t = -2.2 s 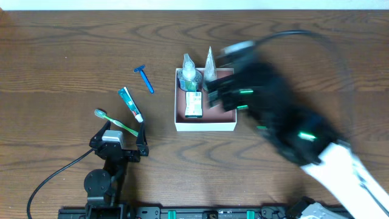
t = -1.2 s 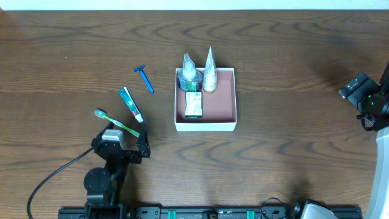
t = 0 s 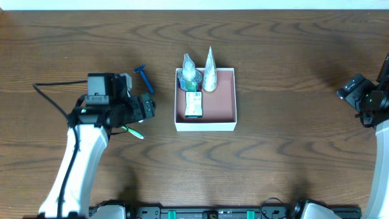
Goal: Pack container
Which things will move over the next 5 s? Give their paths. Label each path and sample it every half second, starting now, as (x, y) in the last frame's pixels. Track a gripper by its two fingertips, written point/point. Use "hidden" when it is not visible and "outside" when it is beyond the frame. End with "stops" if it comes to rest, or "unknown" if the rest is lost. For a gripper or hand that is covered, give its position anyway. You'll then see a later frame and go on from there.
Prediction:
green and white toothbrush: (119, 124) (119, 125) (118, 126) (118, 127) (117, 128) (116, 129) (122, 107) (160, 85) (204, 84) (225, 88) hidden
robot's left gripper: (127, 108)/(154, 102) (121, 123)/(140, 105) (113, 128)/(124, 112) (113, 136)/(123, 123) (114, 133)/(123, 124) (118, 129)/(119, 128) (120, 108)/(121, 107) (164, 86)/(165, 86) (212, 88)/(214, 89) (234, 98)/(235, 98) (223, 97)/(237, 99)

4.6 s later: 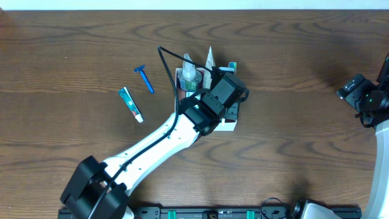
green and white toothbrush: (227, 89) hidden hidden (220, 101) stops
teal toothpaste tube: (131, 104) (131, 104) (131, 104) (131, 104) (131, 104) (131, 104) (131, 103) (133, 101) (134, 98) (153, 84) (196, 63)
robot's left gripper: (233, 99)/(233, 99) (222, 96)/(238, 99) (213, 89)/(232, 92) (130, 80)/(151, 74) (128, 98)/(144, 91) (121, 106)/(136, 98) (125, 112)/(140, 105) (130, 110)/(136, 107) (131, 109)/(135, 107) (148, 77)/(151, 75) (206, 75)/(210, 77)

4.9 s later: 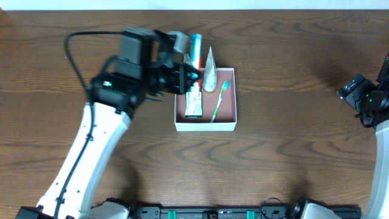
green and white toothbrush: (220, 101) (220, 101) (219, 101) (214, 102) stops
teal toothpaste tube: (196, 63) hidden hidden hidden (226, 102) stops
robot's left gripper: (199, 72)/(203, 73) (232, 90)/(237, 92) (223, 89)/(235, 92) (224, 79)/(238, 83) (149, 57)/(166, 55) (131, 52)/(144, 48) (139, 62)/(152, 59) (142, 71)/(153, 67) (142, 77)/(152, 73) (142, 78)/(152, 75) (147, 78)/(148, 78)

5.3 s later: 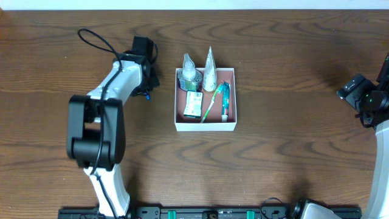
blue razor: (143, 85) (172, 78) (202, 72) (230, 80) hidden hidden hidden hidden (221, 93) stops
robot's left gripper: (145, 83)/(146, 83) (135, 68)/(136, 68) (205, 94)/(206, 94) (235, 98)/(236, 99) (231, 87)/(232, 87) (224, 85)/(236, 87) (222, 86)/(235, 89) (199, 79)/(235, 84) (151, 86)/(193, 98) (69, 108)/(117, 104) (95, 97)/(134, 102)

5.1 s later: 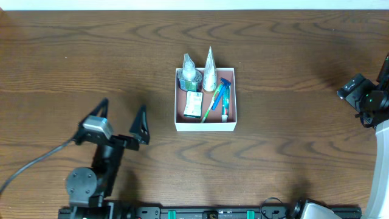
robot's left gripper: (106, 101)/(143, 110) (120, 116)/(152, 127) (122, 122)/(153, 129) stops
robot's right gripper: (350, 91)/(377, 116) (350, 91)/(377, 116) (350, 91)/(377, 116) (350, 91)/(377, 116) (350, 91)/(377, 116) (350, 90)/(377, 116) (314, 103)/(344, 121) (281, 116)/(313, 112) (284, 118)/(318, 115) (282, 122)/(314, 121) (282, 123)/(314, 121)

